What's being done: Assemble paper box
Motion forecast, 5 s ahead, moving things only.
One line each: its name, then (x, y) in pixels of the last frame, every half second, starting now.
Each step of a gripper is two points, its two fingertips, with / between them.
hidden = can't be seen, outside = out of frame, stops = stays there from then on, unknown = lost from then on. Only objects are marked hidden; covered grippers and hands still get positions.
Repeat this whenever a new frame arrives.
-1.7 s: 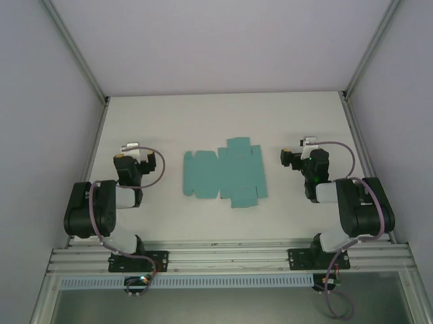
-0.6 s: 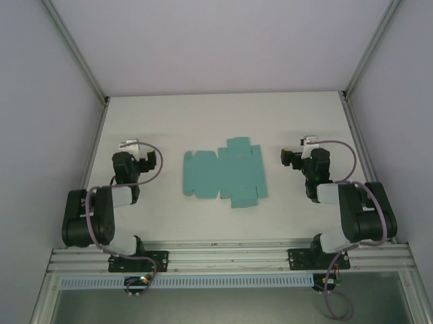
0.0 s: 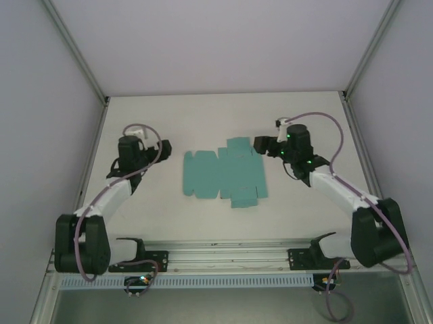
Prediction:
teal paper box: (226, 173) (226, 170) (225, 167) (226, 151) (226, 126) (225, 129) (222, 153) (219, 171) (216, 176) stops
robot's left gripper: (144, 147)/(165, 141) (169, 167)/(187, 160) (189, 164)/(197, 160) (196, 154)/(197, 154) (191, 130)/(191, 130) (191, 132)/(191, 132) (157, 156)/(176, 148) (168, 158)/(187, 152) (196, 135)/(212, 130) (200, 138)/(213, 133) (205, 140)/(208, 139)
robot's right gripper: (258, 138)/(273, 138) (251, 164)/(259, 167) (249, 161)/(256, 163) (251, 159)/(261, 162) (266, 150)/(274, 153) (265, 142)/(266, 142) (249, 153)/(249, 153) (246, 158)/(246, 158) (244, 155)/(244, 155) stops

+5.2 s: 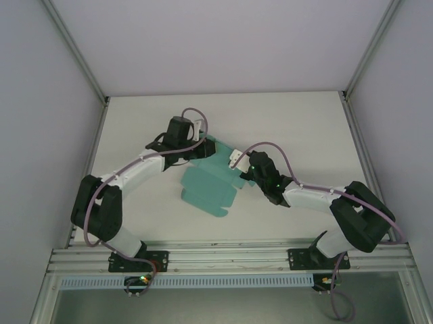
teal paper box: (214, 174) (213, 173) (215, 172) (216, 172) (215, 172) (214, 171) (216, 170) (221, 171) (223, 173) (225, 175) (226, 177)
robot's left gripper: (213, 147)/(216, 146) (215, 146)/(224, 145) (165, 154)/(185, 148) (168, 160)/(186, 154) (190, 159)/(203, 157) (202, 155)/(205, 155) (189, 155)/(203, 156) (152, 153)/(173, 147) (161, 145)/(179, 138) (195, 155)/(202, 154) (200, 160)/(208, 162)

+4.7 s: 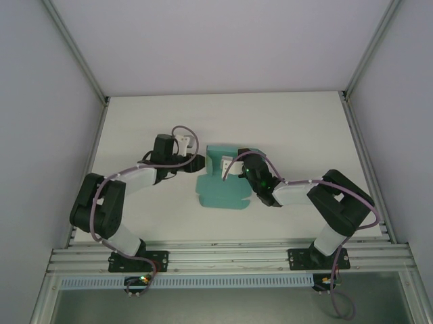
teal paper box: (226, 177) (226, 178) (226, 179) (226, 178) (226, 177) (226, 176) (224, 176) (224, 175) (217, 172) stops
robot's left gripper: (200, 159)/(206, 159) (202, 162)/(210, 166) (206, 161)/(211, 164) (211, 155)/(213, 156) (212, 153)/(212, 153) (210, 153)/(212, 153) (199, 152)/(211, 154) (211, 150)/(211, 150) (200, 149)/(201, 149) stops
robot's right gripper: (240, 149)/(240, 149) (240, 153)/(240, 153) (239, 158)/(239, 158) (241, 159)/(241, 159) (240, 159)/(240, 159) (239, 158)/(239, 158) (238, 159)/(238, 159) (238, 158)/(238, 158) (240, 166)/(253, 146) (249, 145)/(273, 129) (236, 151)/(257, 137)

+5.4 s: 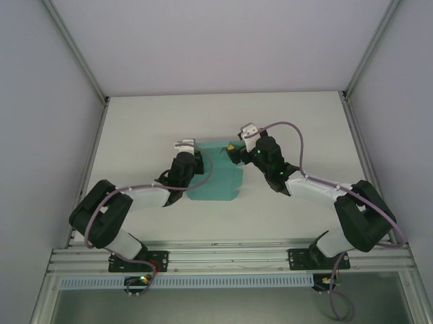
robot's left gripper: (196, 151)/(197, 151) (194, 147)/(195, 147) (194, 149)/(195, 149) (195, 148)/(196, 148) (194, 147)/(195, 147) (192, 147)/(193, 146) (194, 147)/(195, 147) (191, 147)/(192, 147) stops
robot's right gripper: (231, 143)/(253, 131) (248, 156)/(272, 146) (254, 159)/(278, 151) (233, 151)/(254, 140) (235, 153)/(257, 142) (257, 157)/(281, 150) (236, 154)/(257, 144) (234, 154)/(256, 142) (257, 162)/(280, 149) (245, 155)/(259, 146) (221, 151)/(228, 145)

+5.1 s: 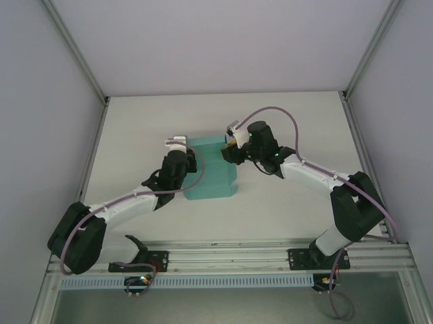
teal paper box: (210, 168) (215, 168) (218, 167) (218, 166) (217, 165) (216, 165) (219, 167) (220, 162) stops
robot's right gripper: (221, 149)/(226, 145) (225, 143)/(231, 141) (233, 139)/(234, 138) (235, 139)/(236, 139) (224, 148)/(244, 138) (235, 152)/(254, 140) (228, 140)/(234, 137) (230, 131)/(231, 131) (233, 138)/(240, 135) (233, 147)/(240, 144) (234, 142)/(243, 138)

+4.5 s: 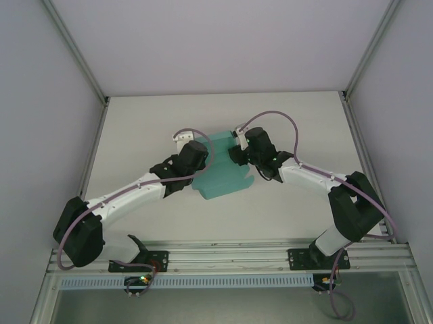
teal paper box: (221, 165) (222, 164) (224, 163) (228, 157) (233, 152) (232, 151) (228, 157) (220, 170) (210, 187) (221, 181) (225, 176)
robot's left gripper: (191, 149)/(192, 149) (193, 146)/(194, 146) (195, 146)/(196, 146) (198, 146)/(199, 146) (204, 143)/(205, 143) (205, 142)/(206, 142) (197, 146)/(198, 146) (200, 148)/(201, 148) (217, 161)/(217, 162) (227, 167)/(227, 168) (229, 159)/(230, 169)
robot's right gripper: (233, 147)/(240, 144) (234, 142)/(243, 138) (232, 142)/(239, 139) (238, 133)/(239, 133) (247, 126)/(249, 126) (245, 123)/(247, 122) (229, 136)/(248, 126) (246, 140)/(269, 130) (285, 160)/(310, 163) (288, 164)/(313, 167) (291, 164)/(316, 168)

